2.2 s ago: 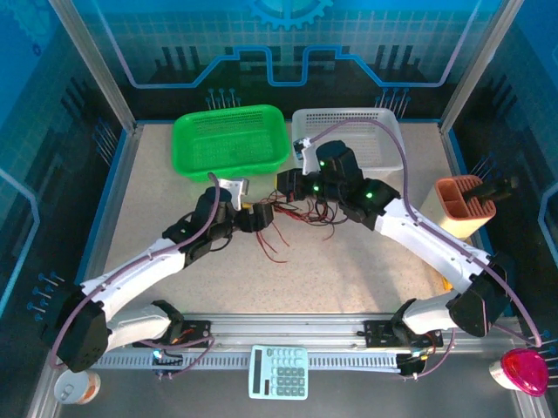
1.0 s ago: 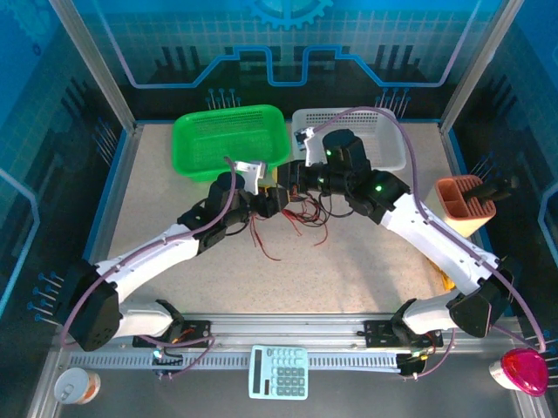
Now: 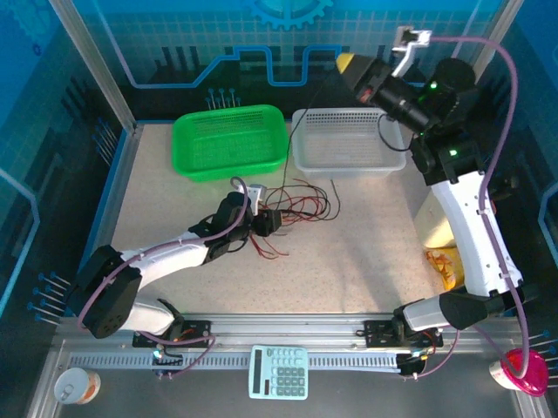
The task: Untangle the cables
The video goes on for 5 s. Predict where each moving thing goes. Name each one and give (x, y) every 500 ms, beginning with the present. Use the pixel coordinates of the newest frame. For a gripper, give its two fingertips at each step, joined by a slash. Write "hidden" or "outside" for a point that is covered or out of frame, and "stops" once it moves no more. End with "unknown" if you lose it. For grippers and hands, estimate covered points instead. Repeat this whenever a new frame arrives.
black cable: (297, 129) (305, 126) (313, 123) (321, 124) (327, 137) (334, 141) stops
robot's left gripper: (270, 214)/(280, 215) (268, 217)/(280, 219) (263, 210)/(280, 211) (262, 198)/(283, 199) (257, 199)/(279, 199) (256, 200)/(278, 201) (249, 201)/(274, 201) (236, 220)/(262, 217) (229, 234)/(257, 229) (224, 234)/(252, 228) (223, 234)/(251, 228)
robot's right gripper: (340, 59)/(340, 59) (388, 15)/(388, 15) outside (348, 87)/(348, 88) (343, 127)/(343, 127) (349, 125)/(371, 136) (353, 110)/(375, 120) (303, 191)/(325, 191) (286, 249)/(297, 246) (275, 254)/(286, 250) (271, 252)/(280, 249)

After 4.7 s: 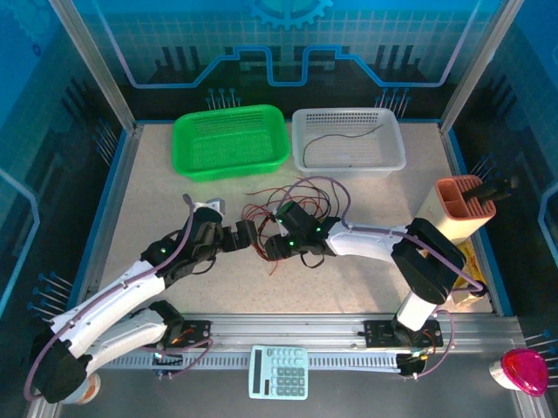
red cable: (276, 220) (276, 220) (276, 217) (275, 214) (275, 213) (275, 213) (275, 213) (276, 213) (277, 213) (279, 207) (280, 202)
robot's left gripper: (224, 234)/(252, 228) (223, 234)/(251, 228) (225, 234)/(252, 228) (240, 236)/(260, 233) (258, 238)/(272, 237) (260, 233)/(277, 232) (263, 232)/(277, 232) (269, 234)/(276, 234) (274, 230)/(274, 230) (280, 210)/(280, 210) (284, 198)/(284, 198)
robot's right gripper: (270, 250)/(281, 247) (276, 250)/(277, 250) (274, 230)/(274, 230) (272, 219)/(272, 219) (269, 220)/(270, 220) (269, 220)/(270, 221) (269, 220)/(269, 220) (268, 219)/(269, 219) (278, 211)/(289, 213) (283, 232)/(299, 228) (261, 215)/(277, 209)

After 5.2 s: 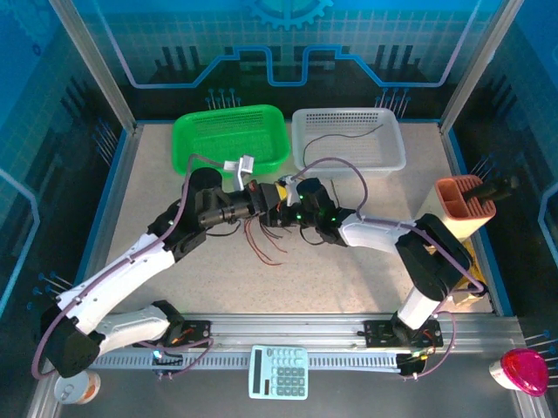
red cable: (281, 200) (280, 185) (262, 160) (244, 135) (242, 99) (242, 111) (225, 144) (225, 152) (227, 155) stops
robot's left gripper: (286, 193)/(286, 193) (290, 156)/(290, 156) (278, 111)/(278, 111) (266, 61)/(266, 61) (250, 26)/(250, 26) (259, 46)/(260, 46) (245, 106)/(245, 106) (232, 129)/(240, 128) (228, 146)/(255, 142) (229, 131)/(256, 124) (227, 141)/(253, 131)
robot's right gripper: (259, 212)/(274, 208) (264, 213)/(273, 211) (268, 218)/(277, 217) (269, 223)/(282, 221) (278, 212)/(295, 207) (308, 203)/(327, 199) (310, 211)/(329, 207) (311, 214)/(331, 212) (310, 217)/(330, 214) (306, 221)/(325, 217) (301, 230)/(321, 226)

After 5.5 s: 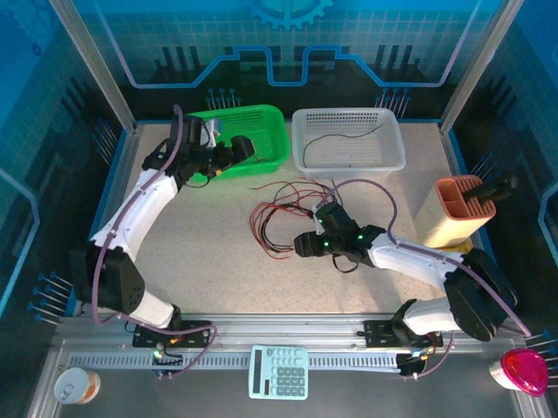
black cable: (286, 217) (286, 217) (286, 217) (286, 217) (286, 214) (288, 210) (288, 207) (287, 205) (282, 193) (287, 174) (284, 173)
robot's left gripper: (230, 163)/(252, 151) (230, 202)/(251, 189) (230, 205)/(250, 192) (232, 204)/(252, 191) (236, 203)/(257, 194) (252, 199)/(272, 202) (265, 199)/(281, 206) (273, 201)/(284, 204) (278, 204)/(284, 205) (275, 214)/(281, 215) (264, 209)/(278, 212)
robot's right gripper: (298, 245)/(313, 242) (290, 253)/(304, 251) (287, 249)/(297, 249) (289, 249)/(290, 249) (284, 223)/(284, 223) (288, 202)/(288, 202) (284, 191)/(284, 191) (282, 183)/(282, 183) (288, 156)/(289, 156) (309, 109)/(309, 109) (306, 121)/(306, 121)

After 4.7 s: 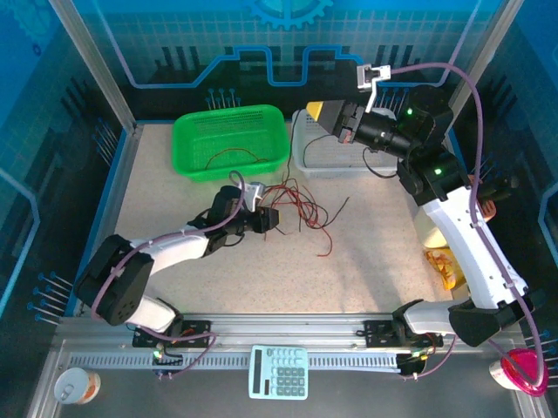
black cable: (289, 166) (281, 177) (276, 183) (280, 168) (319, 103) (338, 101) (342, 119) (346, 137) (343, 142) (340, 144) (340, 144)
robot's left gripper: (273, 214)/(280, 215) (256, 206)/(273, 211) (258, 191)/(278, 197) (276, 194)/(281, 195) (273, 208)/(279, 209) (263, 195)/(283, 199) (253, 188)/(276, 192) (252, 190)/(275, 193) (252, 191)/(276, 194) (252, 191)/(276, 194) (249, 196)/(274, 197)
robot's right gripper: (309, 107)/(310, 107) (305, 127)/(305, 128) (296, 139)/(296, 139) (301, 115)/(301, 115) (374, 45)/(375, 45) (383, 37)/(383, 37) (366, 43)/(366, 43) (340, 96)/(340, 96) (333, 140)/(333, 140) (337, 136)/(351, 144) (341, 125)/(356, 133)

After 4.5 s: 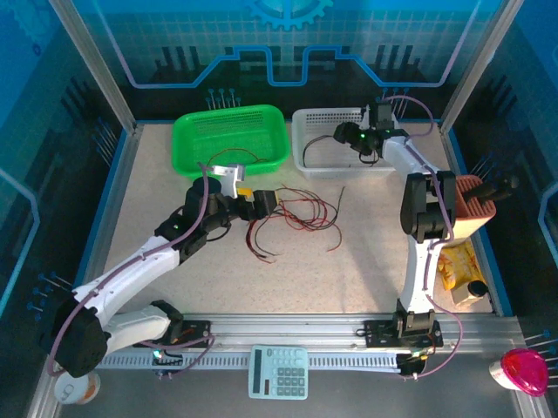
robot's left gripper: (252, 191)/(276, 194) (249, 195)/(274, 197) (244, 204)/(269, 203) (246, 210)/(271, 208) (257, 221)/(283, 221) (263, 223)/(289, 224) (265, 224)/(292, 224) (265, 223)/(292, 224) (273, 223)/(296, 225) (291, 224)/(307, 229) (297, 227)/(310, 232)
robot's right gripper: (336, 136)/(351, 144) (341, 125)/(356, 133) (328, 179)/(346, 183) (339, 229)/(355, 231) (339, 235)/(350, 236) (338, 234)/(347, 235) (338, 234)/(342, 234) (335, 228)/(336, 228) (326, 216)/(326, 216) (312, 216)/(312, 216) (309, 217)/(310, 217)

